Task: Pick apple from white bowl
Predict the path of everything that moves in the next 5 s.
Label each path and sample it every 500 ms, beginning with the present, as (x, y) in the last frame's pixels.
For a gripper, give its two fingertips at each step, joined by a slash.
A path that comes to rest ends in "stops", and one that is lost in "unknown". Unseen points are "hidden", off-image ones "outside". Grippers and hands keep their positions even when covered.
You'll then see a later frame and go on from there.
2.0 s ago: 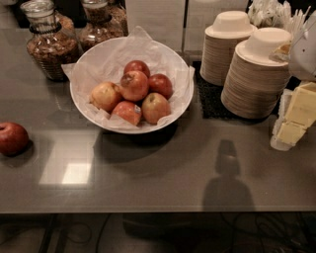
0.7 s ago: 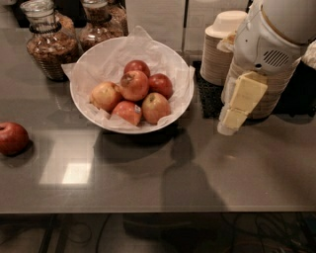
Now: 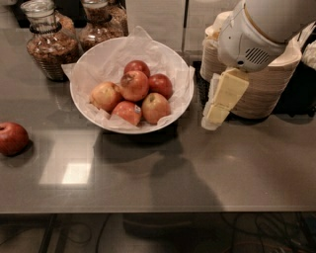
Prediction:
robot gripper: (208, 126)/(205, 43) (198, 123)/(197, 44) (176, 117)/(178, 46) (155, 112)/(160, 48) (139, 111)/(147, 50) (131, 112)/(138, 52) (129, 116)/(135, 57) (123, 107)/(126, 66) (120, 96)/(125, 71) (119, 96)/(124, 71) (118, 94)/(121, 69)

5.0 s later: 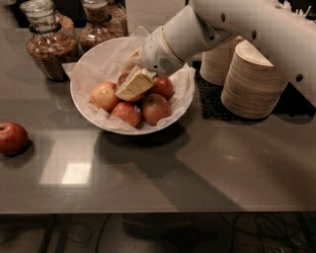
red apple: (132, 85) (123, 78) (128, 80) (130, 85) stops
robot gripper: (118, 94)/(121, 69) (111, 67)/(106, 56) (109, 37)/(105, 32) (111, 31)/(107, 26) (119, 49)/(115, 43) (125, 85)/(123, 47) (126, 100)/(125, 43) (122, 92)/(121, 59) (123, 90)/(123, 61) (130, 98)/(126, 52) (129, 95)/(127, 59)

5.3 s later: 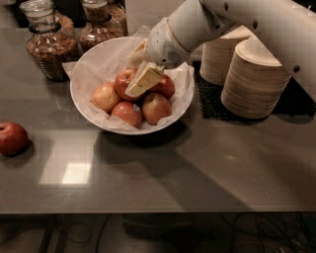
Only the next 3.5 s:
red apple: (130, 85) (130, 85) (130, 85) (130, 85) (130, 85) (130, 83) (131, 74) (133, 66)
robot gripper: (129, 93)/(127, 64) (131, 99)/(129, 65) (132, 107)/(130, 64) (128, 102)/(127, 68) (125, 100)/(126, 70) (124, 99)/(125, 69) (126, 91)/(125, 56) (129, 84)/(126, 47)

